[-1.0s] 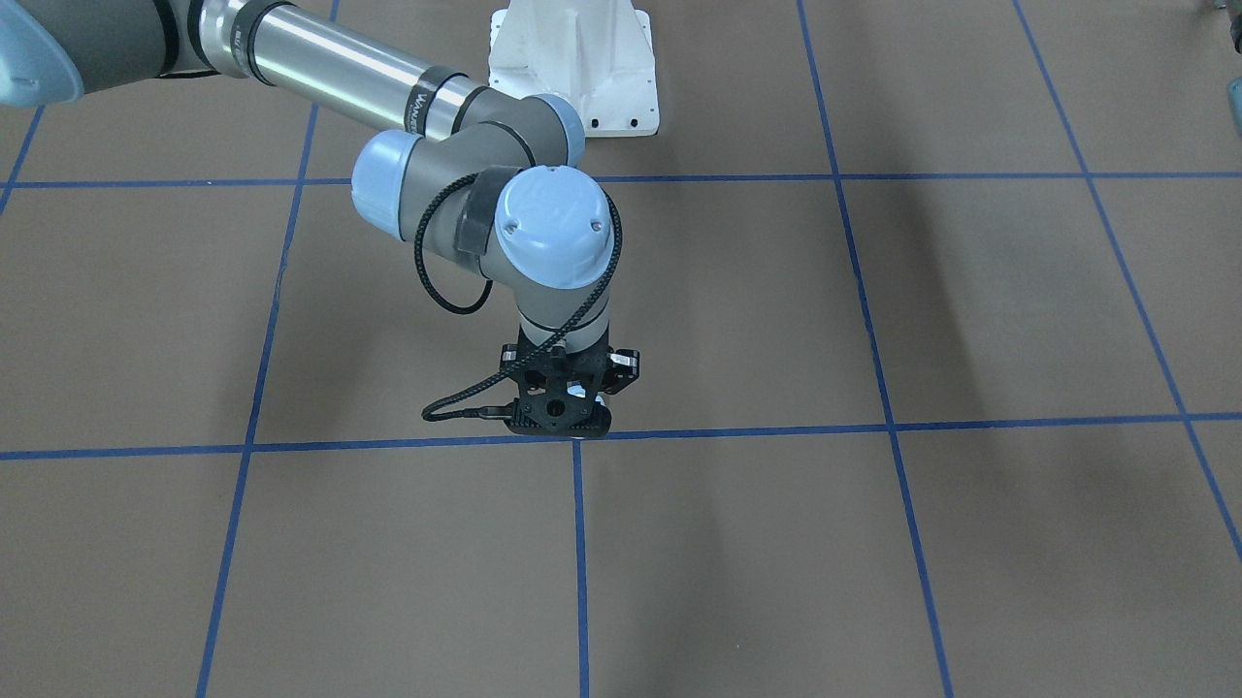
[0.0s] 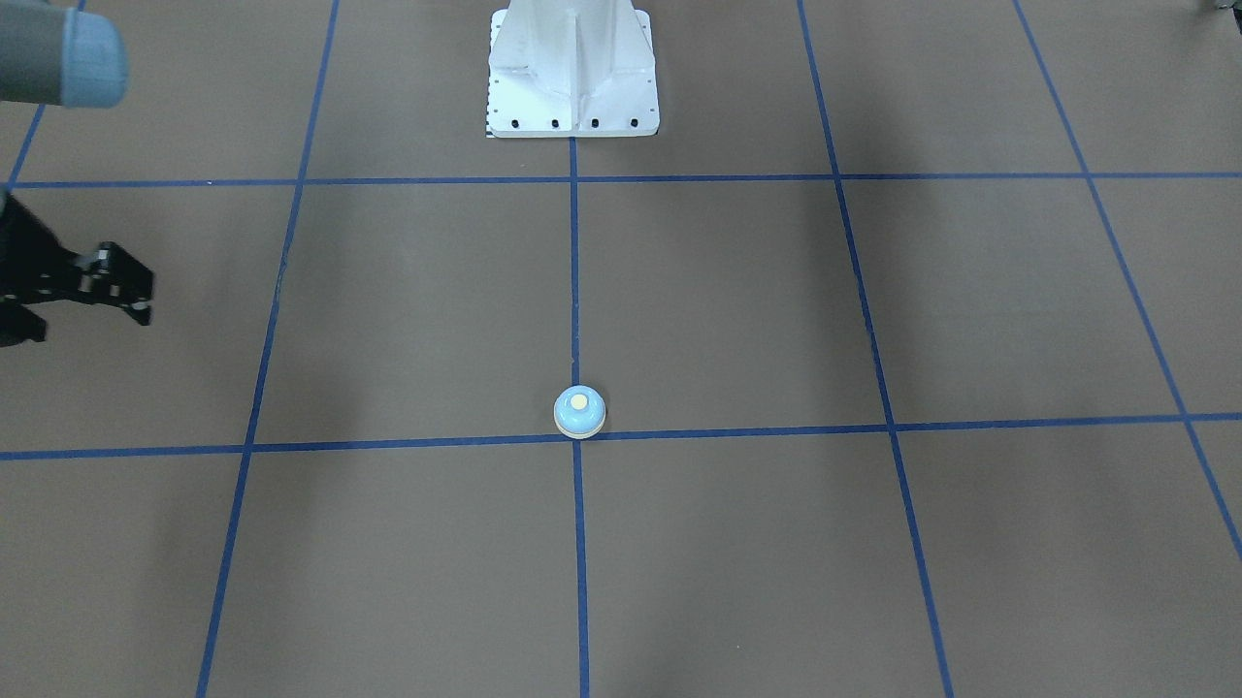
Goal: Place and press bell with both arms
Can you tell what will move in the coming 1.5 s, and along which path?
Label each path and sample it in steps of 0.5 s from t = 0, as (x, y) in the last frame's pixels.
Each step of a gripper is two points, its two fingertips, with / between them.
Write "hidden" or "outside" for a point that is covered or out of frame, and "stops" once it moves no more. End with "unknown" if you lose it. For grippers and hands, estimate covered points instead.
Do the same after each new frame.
robot's right gripper: (149, 323)/(55, 338) outside outside outside

